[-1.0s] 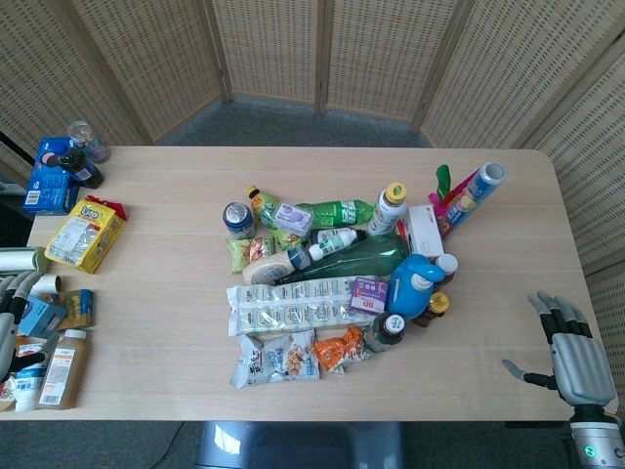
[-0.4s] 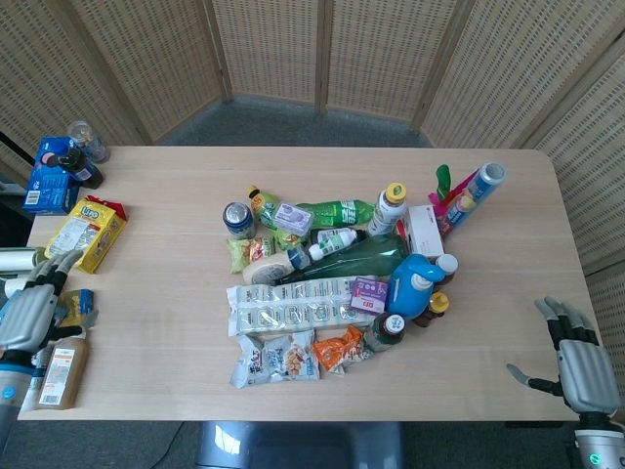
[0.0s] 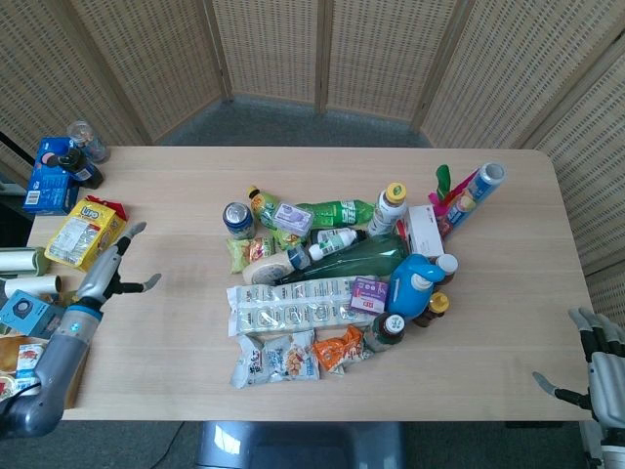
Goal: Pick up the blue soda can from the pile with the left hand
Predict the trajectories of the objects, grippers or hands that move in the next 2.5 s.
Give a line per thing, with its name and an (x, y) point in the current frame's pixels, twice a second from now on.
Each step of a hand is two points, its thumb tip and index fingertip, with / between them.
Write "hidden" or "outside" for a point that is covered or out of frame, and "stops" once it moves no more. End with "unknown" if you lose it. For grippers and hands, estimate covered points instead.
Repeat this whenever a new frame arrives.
blue soda can: (239, 221) (239, 221) (241, 221) (249, 223) (228, 219) (211, 212)
left robot hand: (159, 276)/(145, 224) (221, 247)/(205, 204) (254, 234)/(235, 193) (262, 230)/(251, 204) (238, 223)/(228, 198) (218, 218)/(210, 191)
right robot hand: (534, 373)/(570, 311) (561, 379)/(605, 320) (592, 391)/(623, 331) (597, 395)/(623, 335) (584, 388)/(622, 329) (563, 377)/(609, 319)

